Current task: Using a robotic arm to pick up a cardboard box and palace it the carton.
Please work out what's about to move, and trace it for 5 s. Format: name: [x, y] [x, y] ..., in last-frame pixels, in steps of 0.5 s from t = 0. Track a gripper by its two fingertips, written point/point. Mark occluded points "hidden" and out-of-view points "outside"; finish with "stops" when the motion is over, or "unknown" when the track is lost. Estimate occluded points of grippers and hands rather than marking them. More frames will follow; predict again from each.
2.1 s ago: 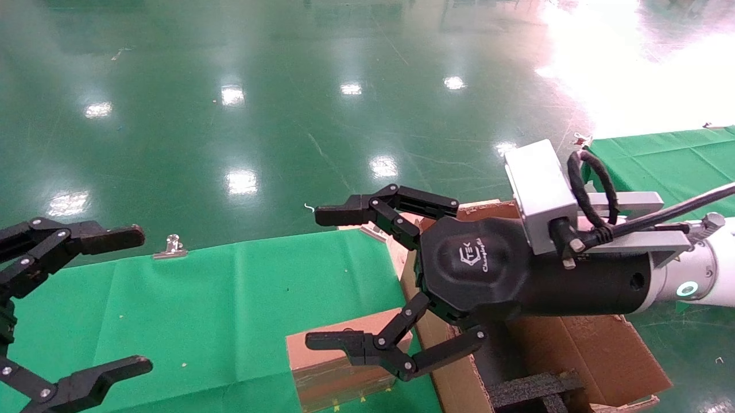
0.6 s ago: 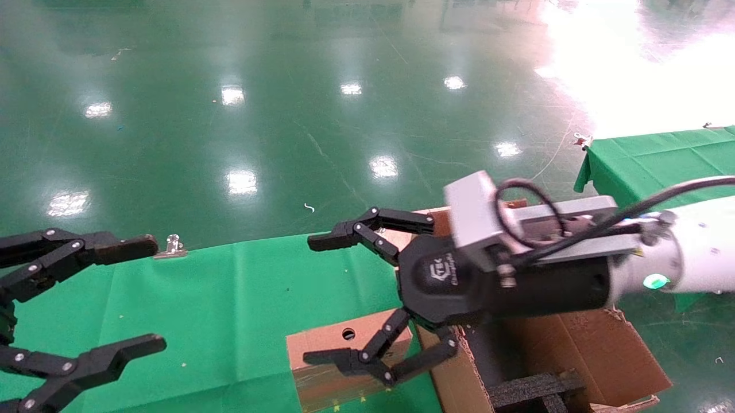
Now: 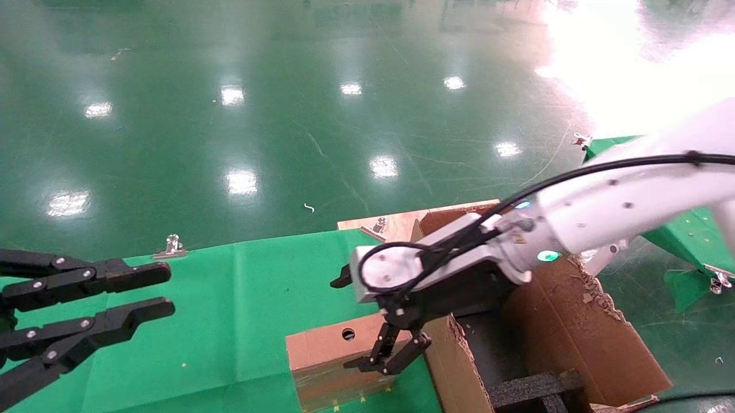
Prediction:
small cardboard box: [349, 361] [349, 361] [349, 362] [349, 363] [349, 364] [346, 348] [336, 276] [351, 204] [448, 203] [527, 224] [574, 253]
robot's left gripper: [79, 336]/[78, 295] [82, 319]/[82, 310] [82, 317]/[82, 311] [81, 327]/[80, 303] [72, 354]/[70, 283] [54, 382]/[53, 268] [48, 390]/[48, 264] stops
robot's right gripper: [343, 363]/[332, 298] [351, 372]/[334, 315] [364, 375]/[342, 322] [363, 374]/[342, 324] [358, 370]/[342, 332] [350, 355]/[342, 335] [340, 262]/[333, 244] [354, 199]/[347, 179] [453, 183]/[447, 165] [553, 216]/[550, 198] [583, 241]/[588, 227]

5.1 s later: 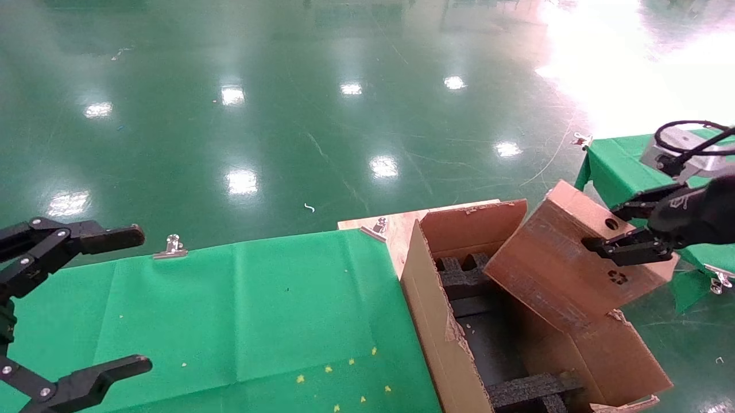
small cardboard box: [580, 257] [583, 270] [585, 270] [593, 275] [587, 285] [580, 293] [581, 287] [573, 295] [568, 301] [566, 301] [560, 307]
robot's right gripper: [586, 243]/[592, 230] [590, 255]/[600, 246] [594, 254]/[604, 245] [600, 255]/[612, 250] [589, 270]/[601, 265] [580, 268]/[592, 264] [582, 259]/[594, 255] [575, 271]/[585, 267] [560, 277]/[569, 272] [562, 273]/[571, 269] [559, 285]/[569, 281]

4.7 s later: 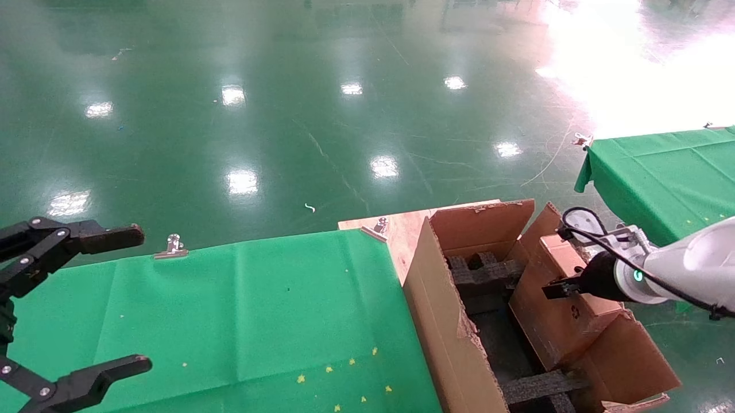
small cardboard box: [565, 302] [556, 312] [552, 322] [549, 327] [548, 326] [546, 320] [528, 328] stops
robot's right gripper: [563, 278]/[573, 273] [554, 295]/[564, 291] [548, 314]/[558, 310] [542, 322]/[550, 318] [541, 321]/[550, 317] [540, 317]/[557, 310] [521, 272]/[551, 260] [440, 182]/[476, 167] [407, 152]/[445, 138] [410, 177]/[447, 163] [380, 228]/[413, 209]

